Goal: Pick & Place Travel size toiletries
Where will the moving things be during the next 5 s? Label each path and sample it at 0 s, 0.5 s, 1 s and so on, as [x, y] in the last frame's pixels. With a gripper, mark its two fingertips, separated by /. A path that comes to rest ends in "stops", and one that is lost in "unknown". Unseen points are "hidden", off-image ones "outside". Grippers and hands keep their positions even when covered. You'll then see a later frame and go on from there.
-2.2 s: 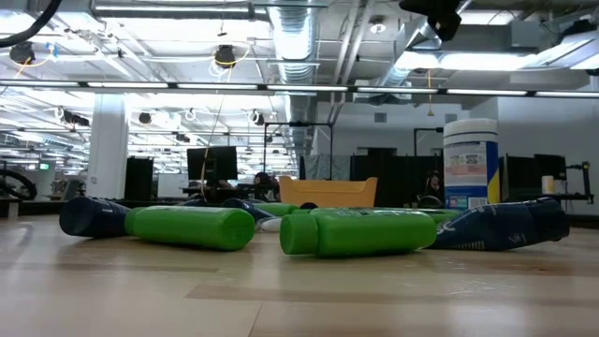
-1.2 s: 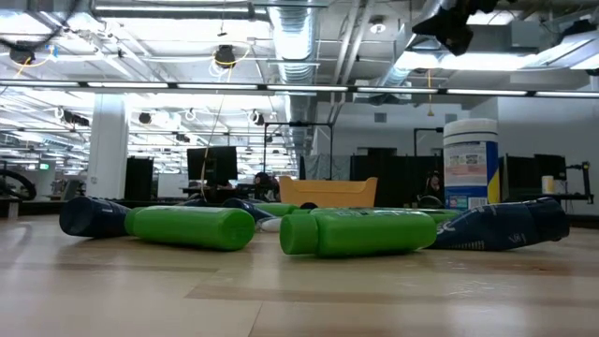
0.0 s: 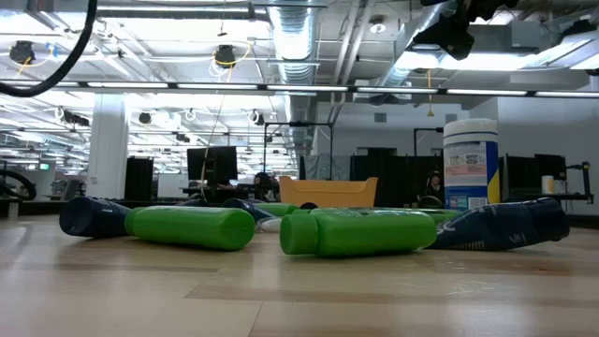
white tube: [314, 223] [314, 223] [314, 223] [314, 223] [314, 223] [314, 223] [314, 223] [314, 222] [317, 203] [265, 118] [111, 22]
robot's left gripper: outside outside outside [249, 14]/[249, 12] [318, 64]/[329, 47] [341, 132]/[360, 123] [341, 186]/[361, 188] [318, 223]/[335, 226] [323, 229]/[324, 229] [317, 110]/[318, 108] outside

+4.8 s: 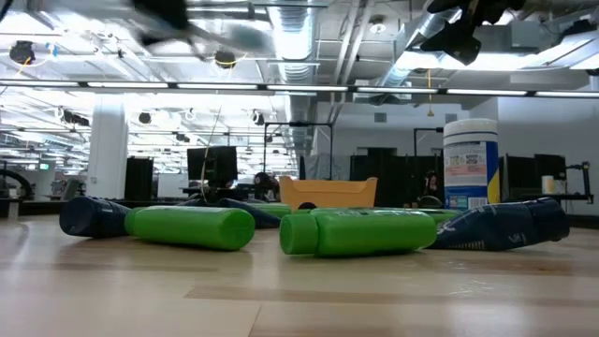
white tube: [178, 33] [11, 5] hidden hidden hidden hidden hidden hidden hidden hidden hidden
robot's left gripper: [185, 34]/[185, 30] outside outside outside outside outside outside [231, 109]/[226, 101] [229, 168]/[219, 168] [223, 190]/[212, 189] [198, 213]/[184, 213]

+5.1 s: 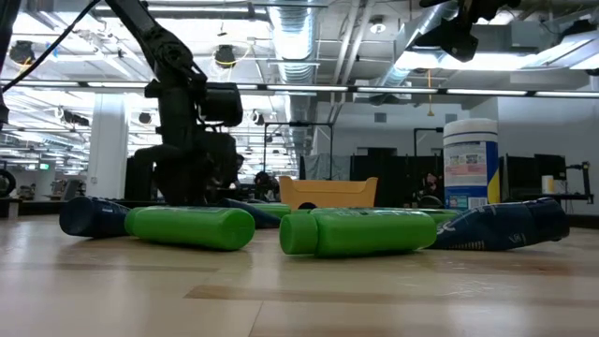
dark blue tube: [193, 209] [184, 209] [209, 172] [243, 127] [271, 120] [296, 140] [316, 155] hidden hidden hidden hidden
robot's left gripper: [198, 214]/[184, 215] [191, 217]/[184, 217] [196, 206]/[191, 207] [252, 127]/[253, 127] [288, 81]/[292, 77] [327, 102]/[333, 99] [325, 147]/[331, 146] [321, 155]/[332, 152] [304, 60]/[317, 46] outside outside
robot's right gripper: [420, 7]/[416, 43] [418, 9]/[416, 45] [418, 9]/[416, 45] [417, 9]/[415, 45] [417, 8]/[414, 44] [415, 11]/[413, 45] [415, 10]/[414, 45] [415, 11]/[414, 46] [416, 75]/[417, 103] [496, 137]/[476, 162] [558, 229]/[525, 239]

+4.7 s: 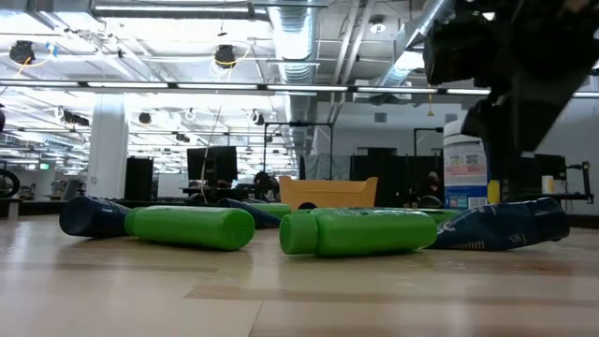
dark blue tube: [499, 227] [499, 227] [496, 226] [474, 177] [387, 134] [339, 137] [344, 160] [350, 182] hidden hidden hidden
green bottle: [358, 233] [358, 233] [360, 233] [345, 233] [341, 235] stops
robot's right gripper: [527, 153]/[501, 181] [559, 254]/[525, 258] [554, 257]/[535, 256] [562, 208]/[536, 213] [401, 129]/[394, 136] [342, 139]/[347, 142] [346, 173]/[353, 174] [344, 180]/[357, 180] [300, 141]/[323, 146] [304, 153]/[331, 161] [297, 217]/[327, 221]

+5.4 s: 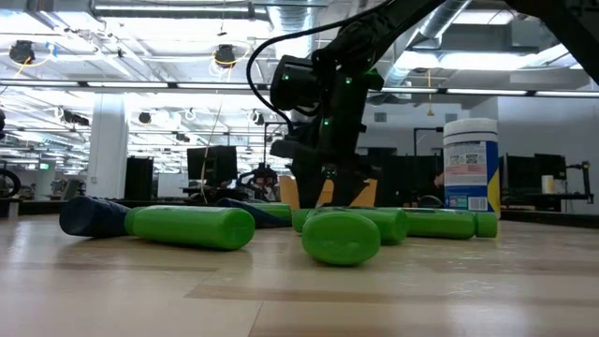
dark blue tube: [312, 212] [330, 213] [329, 171] [328, 148] [343, 169] hidden hidden hidden hidden hidden hidden
robot's left gripper: outside outside outside outside outside outside [247, 43]/[244, 26] [268, 147]/[257, 141] [268, 195]/[254, 192] [265, 204]/[253, 203] [254, 218]/[243, 218]
robot's right gripper: [311, 229]/[337, 230] [337, 234]/[346, 234] [327, 179]/[332, 181] [323, 143]/[327, 145] [336, 183]/[340, 184] [340, 180]/[351, 178] [336, 83]/[349, 91] [362, 7]/[372, 26] outside/[372, 20] stops

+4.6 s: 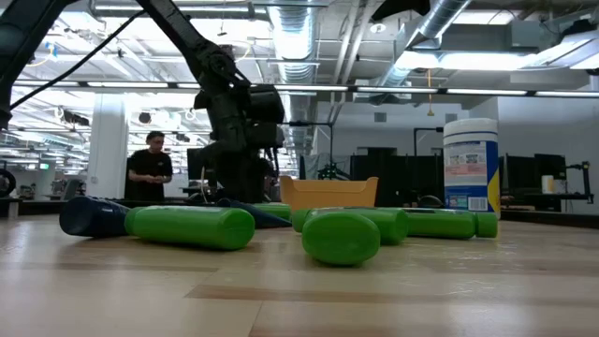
dark blue tube: [255, 207] [255, 207] [255, 207] [269, 195] [291, 176] [310, 159] [322, 149] hidden hidden hidden hidden
robot's left gripper: [260, 208]/[249, 207] [255, 217]/[245, 217] [260, 213]/[251, 213] [260, 212]/[256, 212] [294, 126]/[295, 127] [302, 139]/[304, 141] [304, 158]/[307, 159] [303, 175]/[306, 178] [291, 147]/[297, 146] [235, 96]/[242, 80] [225, 158]/[237, 147]
robot's right gripper: outside/[373, 19] outside/[373, 19] outside/[373, 18] outside/[372, 14] outside/[369, 12] outside/[366, 9] stops

